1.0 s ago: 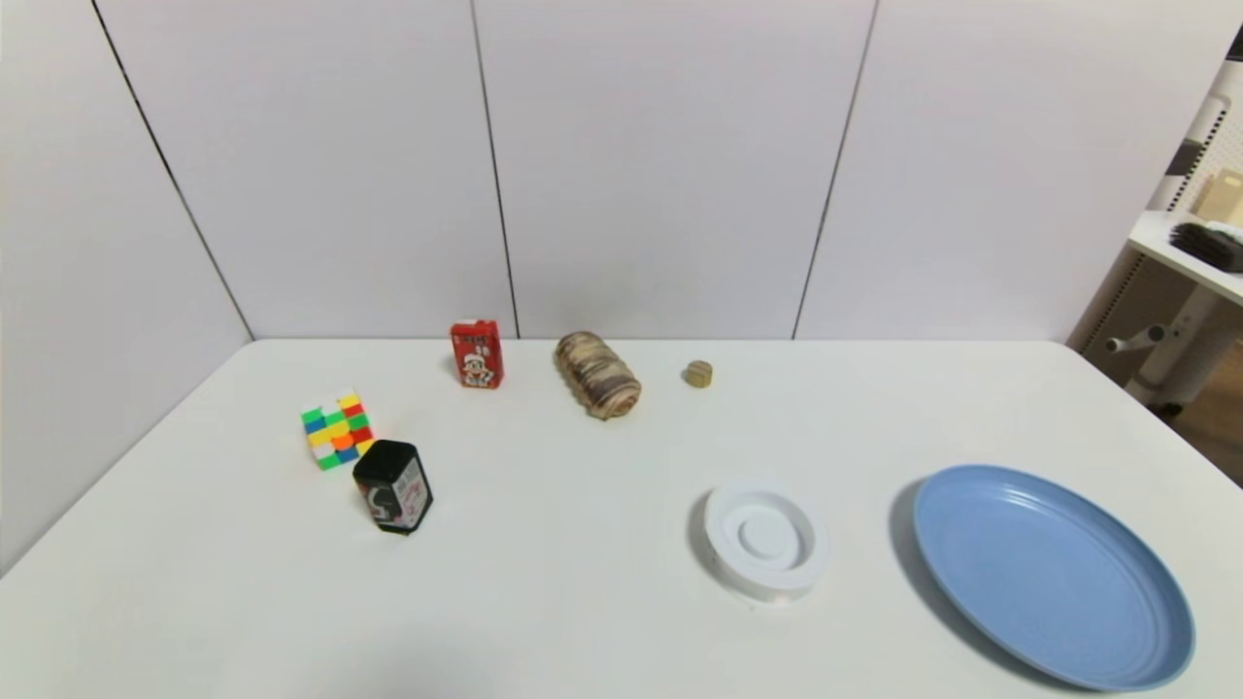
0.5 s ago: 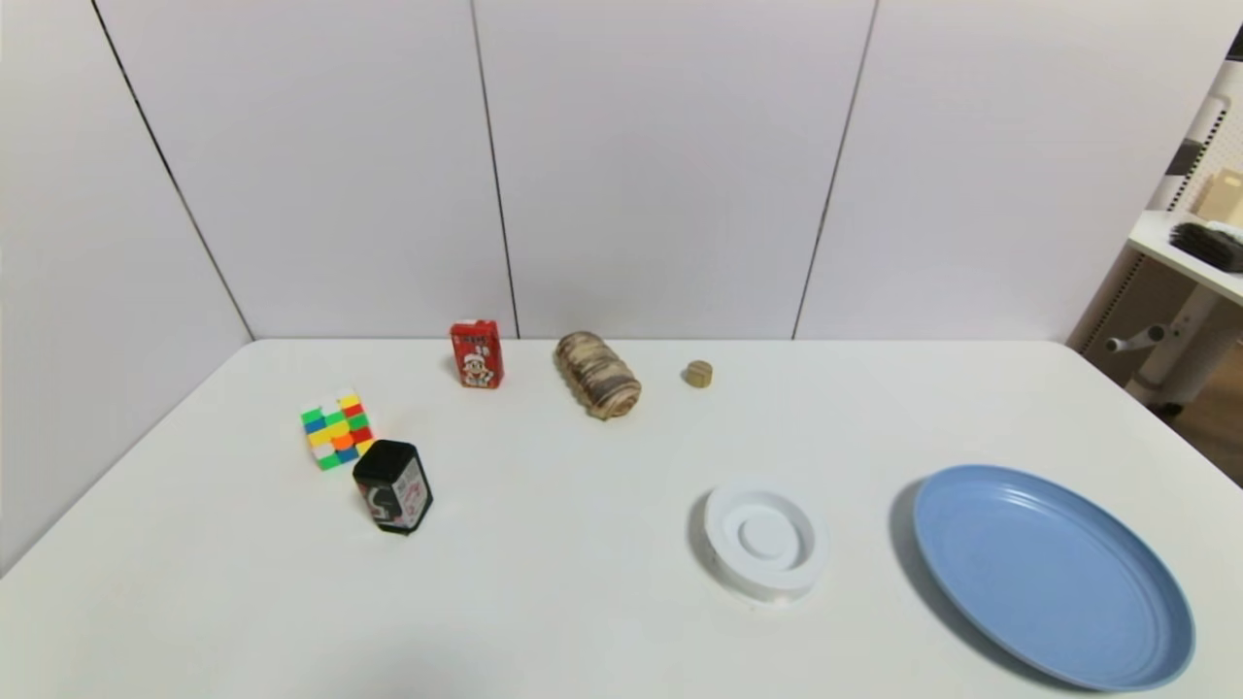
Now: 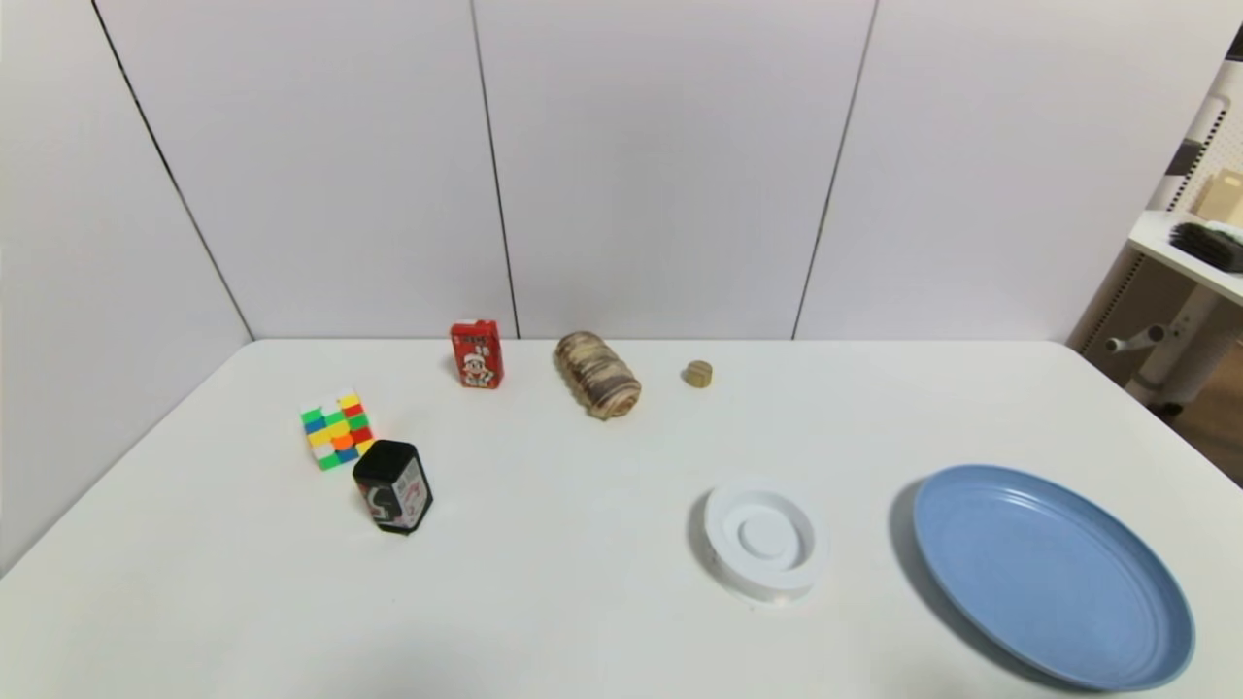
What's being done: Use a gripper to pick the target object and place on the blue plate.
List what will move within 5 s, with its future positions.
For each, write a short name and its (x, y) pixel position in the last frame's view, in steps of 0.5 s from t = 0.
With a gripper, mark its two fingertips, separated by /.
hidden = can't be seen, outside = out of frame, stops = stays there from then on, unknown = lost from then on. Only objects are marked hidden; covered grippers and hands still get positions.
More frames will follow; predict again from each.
small wooden cylinder: (699, 373) (699, 373) (699, 373) (699, 373) (699, 373) (699, 373) (699, 373) (699, 373) (699, 373) (707, 368) (735, 335)
robot's right gripper: outside outside/(1218, 9) (710, 113)/(798, 106) (646, 302)/(713, 279) (667, 348)/(727, 322) (661, 361)/(719, 336) (665, 370)/(722, 345) (673, 374)/(730, 350) (682, 371)/(723, 354) (694, 365)/(708, 359) (701, 332)/(716, 327)

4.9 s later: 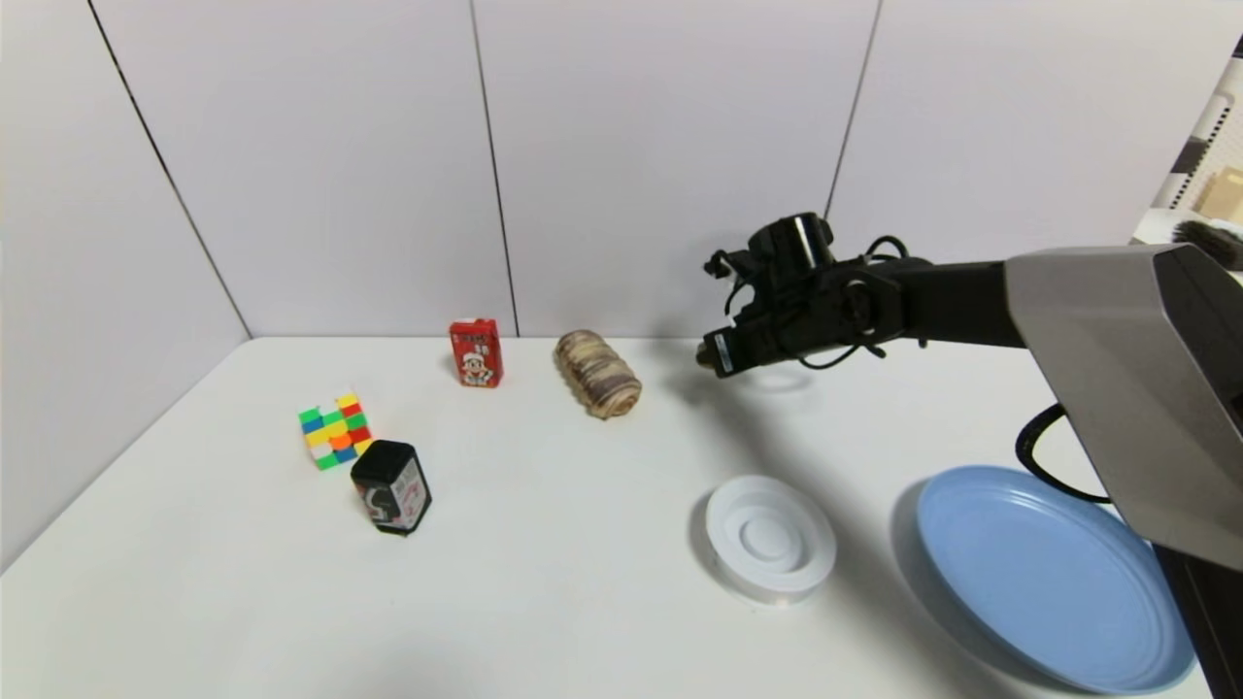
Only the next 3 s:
small wooden cylinder: (707, 355) (814, 279) (973, 409) (1073, 513) (1051, 534) (1047, 550) (1042, 565)
robot's right gripper: (695, 351)/(709, 345) (791, 270)/(808, 266) (1020, 384)/(1041, 377) (1054, 506)/(1075, 497) (1027, 528)/(1061, 512) (1026, 501)/(1093, 472) (1155, 571)/(1241, 495)

